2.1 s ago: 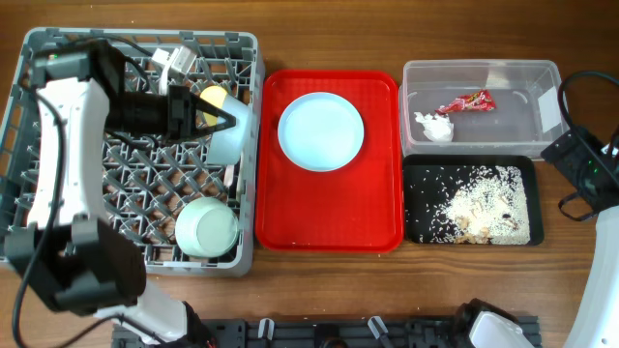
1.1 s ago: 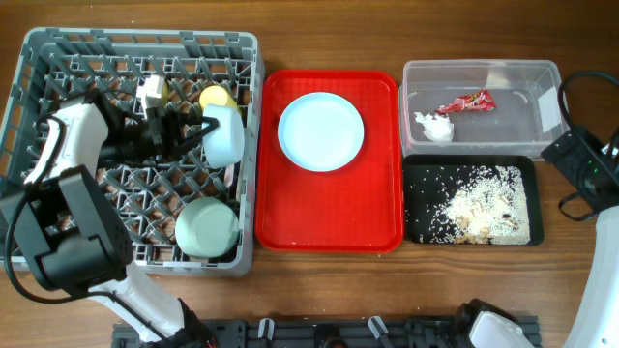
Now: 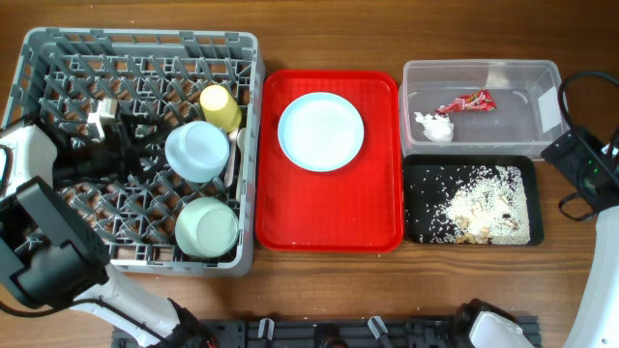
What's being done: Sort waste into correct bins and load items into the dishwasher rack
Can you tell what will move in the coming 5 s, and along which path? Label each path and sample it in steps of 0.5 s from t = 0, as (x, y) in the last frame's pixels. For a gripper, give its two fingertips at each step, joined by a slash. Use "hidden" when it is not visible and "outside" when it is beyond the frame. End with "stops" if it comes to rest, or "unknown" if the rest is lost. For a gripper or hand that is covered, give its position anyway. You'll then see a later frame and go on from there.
robot's left gripper: (174, 152)/(171, 127) (159, 169)/(176, 136) (153, 158)/(194, 134) (164, 156)/(203, 131) (190, 142)/(217, 122) (159, 149)/(181, 131) (176, 146)/(198, 133) (197, 137)/(217, 125) (155, 150)/(181, 135) (173, 140)/(197, 123) (181, 135)/(202, 121)

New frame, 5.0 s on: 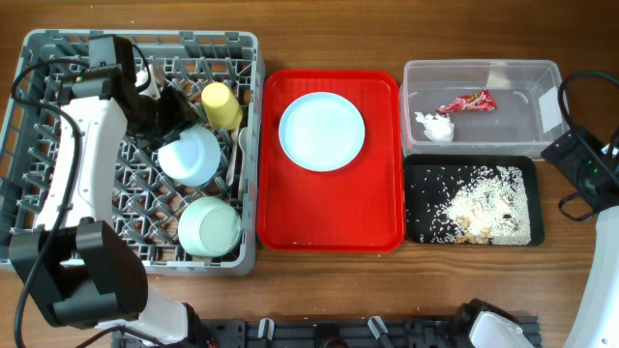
light blue plate: (321, 131) (321, 131) (321, 131) (321, 131) (321, 131) (321, 131) (321, 131) (321, 131) (336, 130) (352, 131) (354, 132)
robot's left gripper: (181, 135)/(202, 121) (165, 143)/(188, 131) (229, 127)/(229, 127) (218, 135)/(218, 135) (191, 129)/(191, 129) (224, 124)/(227, 124) (265, 121)/(289, 118) (273, 129)/(295, 128) (296, 143)/(317, 143) (338, 156)/(358, 160) (318, 134)/(339, 137)

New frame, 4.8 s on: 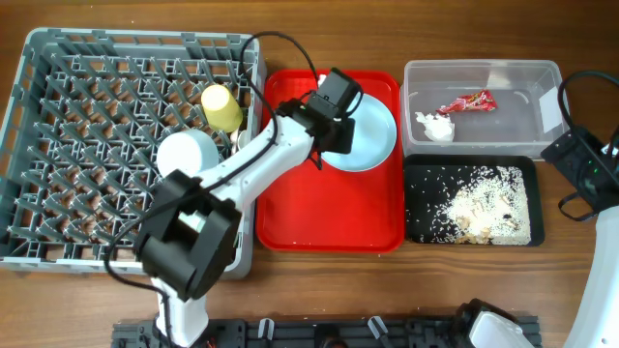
light blue plate: (354, 132) (354, 132) (353, 132) (351, 131) (304, 116) (191, 49) (158, 111) (156, 119) stops
robot's left gripper: (325, 133)/(346, 136) (338, 150)/(356, 154) (370, 158)/(387, 170) (369, 163)/(385, 176) (356, 155)/(356, 155) (179, 53)/(179, 53) (166, 93)/(166, 93) (153, 100)/(177, 87) (138, 89)/(170, 78) (176, 95)/(225, 91) (182, 97)/(233, 94)

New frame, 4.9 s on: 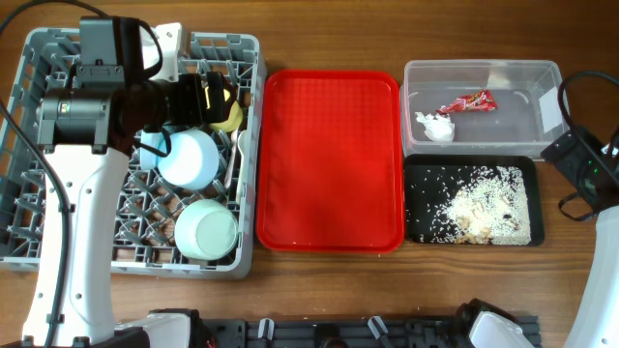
robot's left gripper: (183, 97)/(234, 94) (182, 97)/(233, 94) (182, 97)/(233, 94) (182, 97)/(233, 94) (182, 97)/(233, 94) (182, 97)/(233, 94) (182, 97)/(233, 94) (182, 97)/(233, 94) (181, 97)/(232, 93) (150, 178)/(211, 184) (148, 203)/(207, 207)
robot's right gripper: (562, 150)/(607, 193) (560, 147)/(604, 188) (559, 157)/(616, 196) (524, 173)/(591, 179) (446, 176)/(506, 159) (422, 182)/(472, 169) (417, 186)/(465, 174) stops

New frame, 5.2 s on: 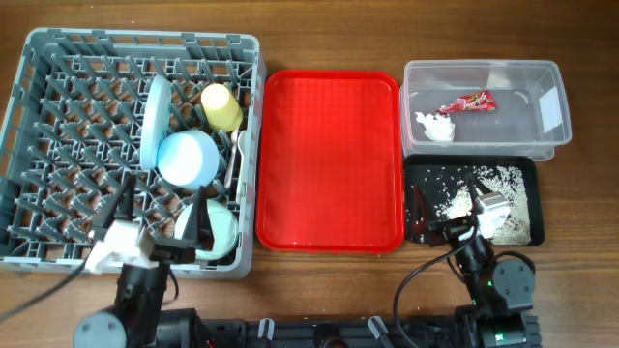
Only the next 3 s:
robot's left gripper: (133, 172)/(199, 183) (159, 168)/(215, 180) (153, 180)/(197, 173) (148, 189)/(195, 178) (148, 186)/(201, 182) (157, 183)/(210, 184) (157, 183)/(210, 184)

